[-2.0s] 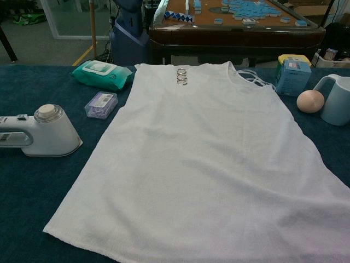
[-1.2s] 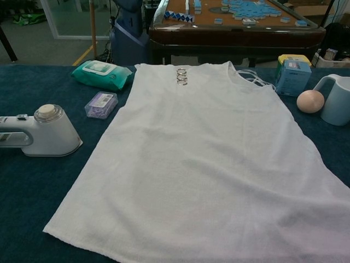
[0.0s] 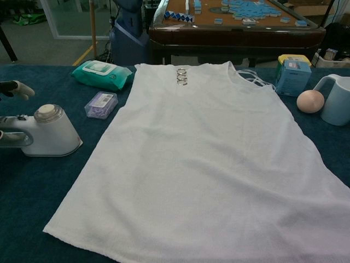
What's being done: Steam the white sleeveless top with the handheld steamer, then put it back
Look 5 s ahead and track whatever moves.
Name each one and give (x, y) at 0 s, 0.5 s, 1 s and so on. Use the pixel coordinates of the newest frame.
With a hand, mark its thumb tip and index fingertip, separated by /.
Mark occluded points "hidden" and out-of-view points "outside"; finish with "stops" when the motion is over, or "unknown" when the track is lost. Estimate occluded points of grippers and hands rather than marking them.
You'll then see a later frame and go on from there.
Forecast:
white handheld steamer: (42, 131) (42, 130) (41, 131) (44, 130) (46, 124) (59, 118) (96, 119) (142, 140) (164, 163) (163, 148) (146, 129)
left robot hand: (22, 137)/(34, 94) (21, 133)/(25, 107) (21, 130)/(28, 110) (25, 130)/(31, 111) (28, 126)/(32, 105) (40, 120)/(46, 96) (80, 119)/(85, 92) (127, 136)/(133, 111) (148, 158)/(155, 135) (149, 144)/(154, 123) (135, 127)/(138, 107)
right robot hand: outside outside outside outside outside (349, 153)/(334, 108) (345, 166)/(291, 136) (311, 168)/(257, 162) (304, 185)/(252, 180) (307, 192)/(255, 187) (306, 192)/(255, 187)

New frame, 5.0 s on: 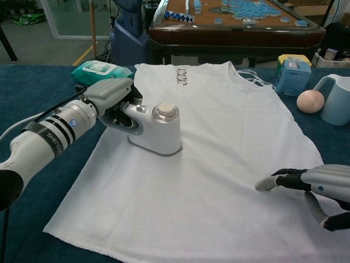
white handheld steamer: (146, 129) (133, 127) (137, 155) (137, 179) (141, 184) (162, 141) (169, 146) (172, 165) (170, 195) (155, 212) (113, 193)
left robot hand: (135, 127)/(138, 107) (123, 128)/(126, 109) (122, 150)/(130, 130) (119, 174)/(130, 153) (119, 176)/(132, 153) (144, 136)/(154, 114) (154, 142)/(161, 122) (158, 160)/(165, 140) (150, 186)/(162, 164) (132, 202)/(148, 179) (89, 185)/(106, 161)
right robot hand: (306, 192)/(255, 187) (306, 193)/(254, 188) (306, 195)/(253, 190) (308, 197)/(254, 191) (310, 197)/(255, 191) (309, 197)/(255, 191) (309, 197)/(255, 191) (309, 198)/(255, 191) (310, 201)/(255, 193) (316, 199)/(259, 191) (319, 185)/(264, 168)

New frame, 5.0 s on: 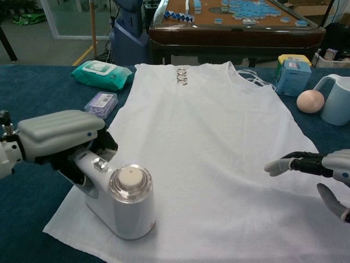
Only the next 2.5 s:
white handheld steamer: (113, 193) (66, 132) (49, 120) (51, 127) (50, 130) (50, 130)
left robot hand: (89, 185)/(106, 161) (46, 131)/(58, 109) (29, 123)/(36, 104) (33, 132)/(39, 109) (34, 136)/(49, 99) (22, 140)/(39, 89)
right robot hand: (319, 185)/(264, 168) (342, 141)/(303, 77) (349, 118)/(331, 55) (349, 118)/(339, 54) (349, 116)/(345, 52) outside

